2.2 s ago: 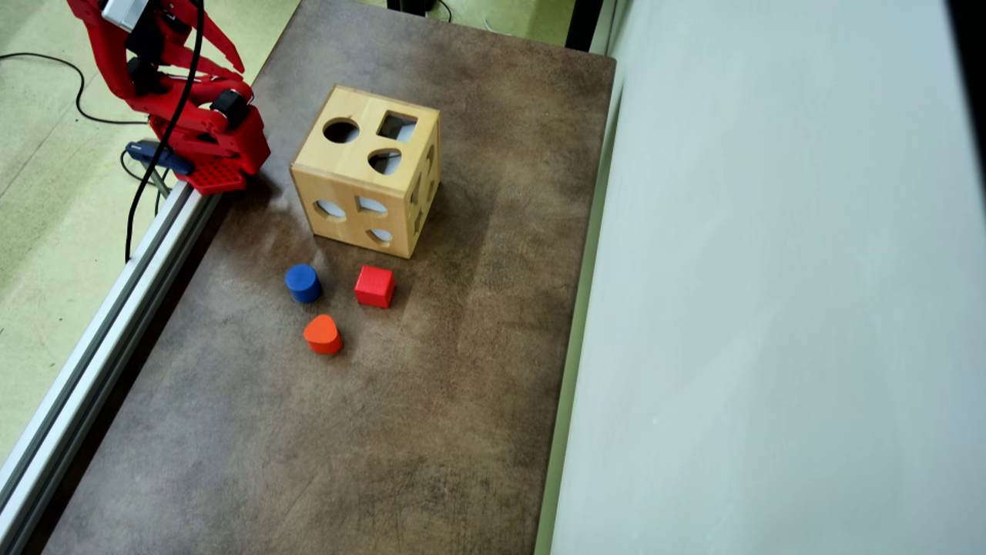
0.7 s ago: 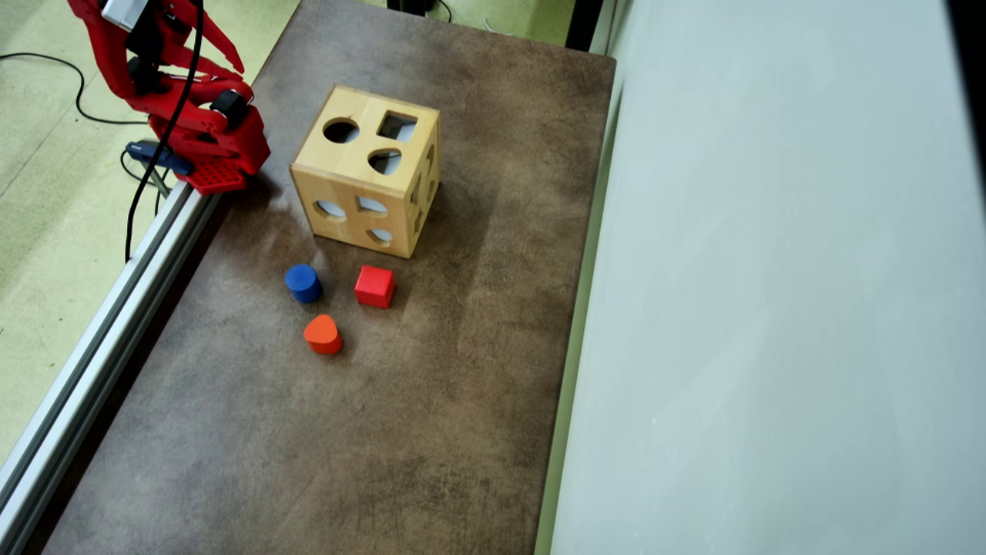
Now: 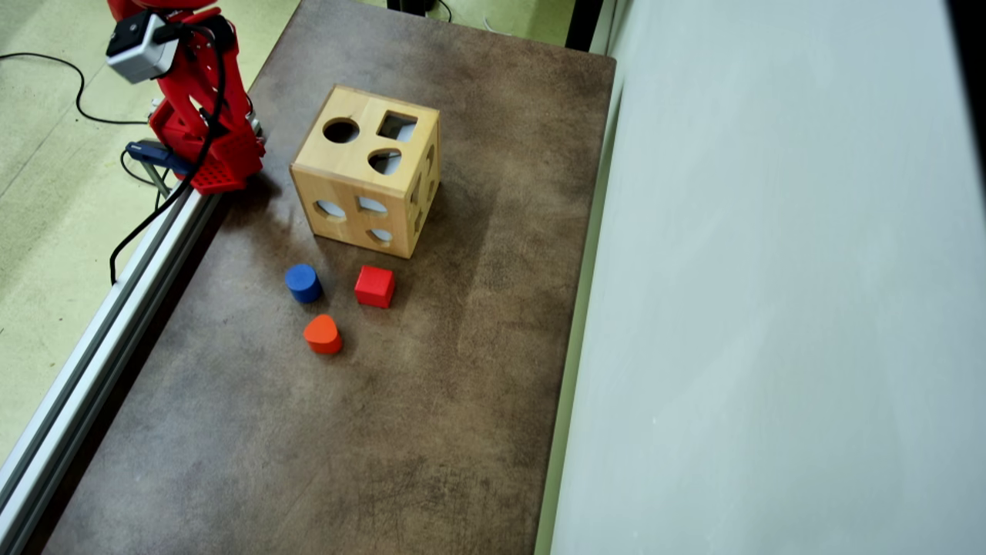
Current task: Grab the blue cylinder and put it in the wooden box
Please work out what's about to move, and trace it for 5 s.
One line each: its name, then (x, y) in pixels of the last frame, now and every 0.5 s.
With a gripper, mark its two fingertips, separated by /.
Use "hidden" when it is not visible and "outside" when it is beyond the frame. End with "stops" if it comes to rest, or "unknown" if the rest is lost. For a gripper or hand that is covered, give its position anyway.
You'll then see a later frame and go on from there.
gripper: (242, 136)/(242, 136) (227, 211)/(228, 212) (239, 235)/(240, 236) (257, 258)/(257, 258) (261, 258)/(288, 262) (266, 268)/(299, 273) (270, 273)/(303, 278) (282, 258)/(315, 260) (288, 271)/(320, 272) (285, 274)/(317, 277) (287, 281)/(319, 284)

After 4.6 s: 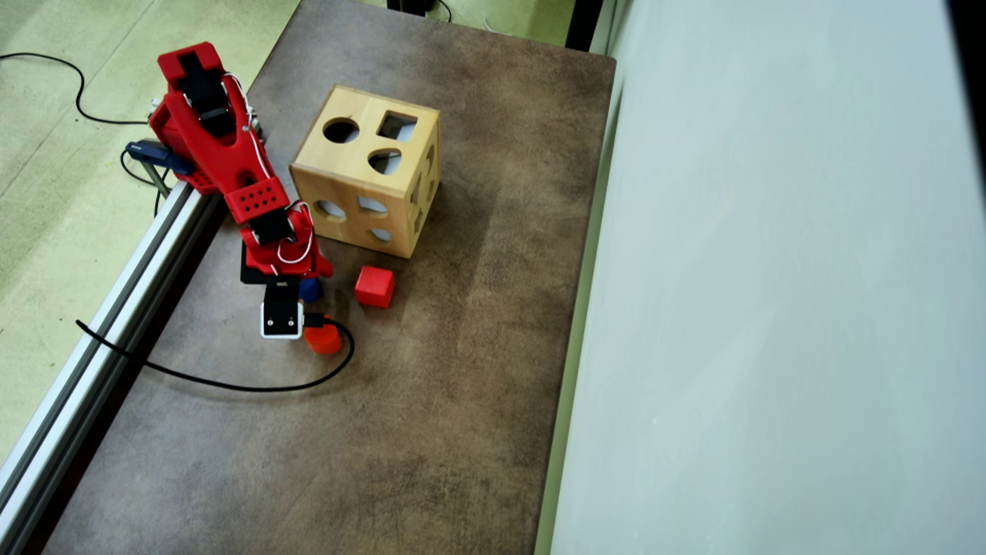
blue cylinder: (307, 285) (307, 285) (306, 285) (305, 285) (303, 280) (282, 240) (300, 188) (342, 128) (344, 119) (337, 115) (335, 113)
gripper: (284, 275)/(317, 278) (287, 282)/(319, 284) (287, 282)/(313, 284) (287, 282)/(308, 283) (287, 283)/(309, 284) (266, 238)/(289, 239) (287, 190)/(309, 188) (331, 132)/(352, 126) (331, 117)/(351, 112) (321, 116)/(342, 112) (321, 112)/(342, 108)

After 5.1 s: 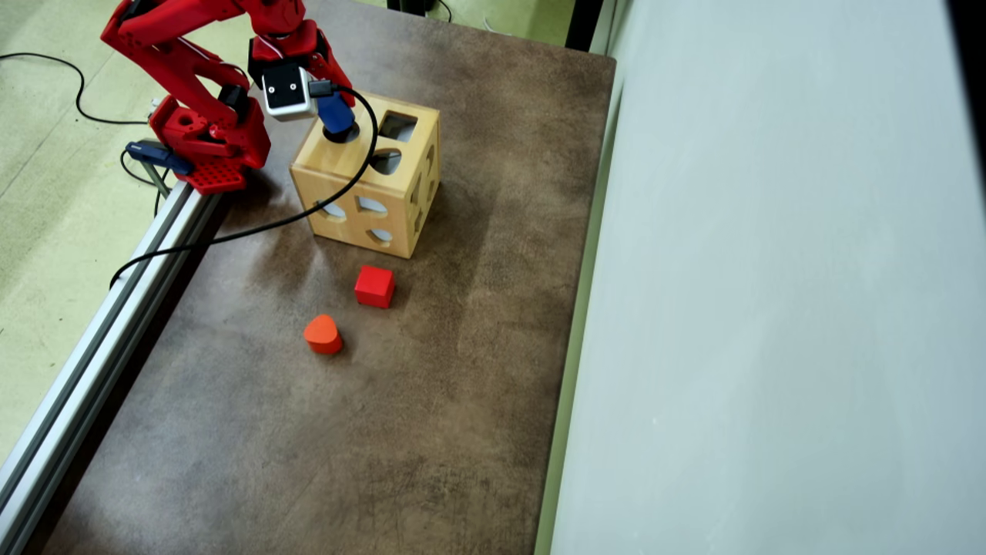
gripper: (321, 112)/(342, 108) (321, 112)/(342, 109) (322, 115)/(343, 112) (319, 118)/(344, 116) (319, 119)/(345, 116) (323, 101)/(324, 101) (276, 54)/(277, 53) (250, 51)/(250, 50) (243, 62)/(243, 61) stops

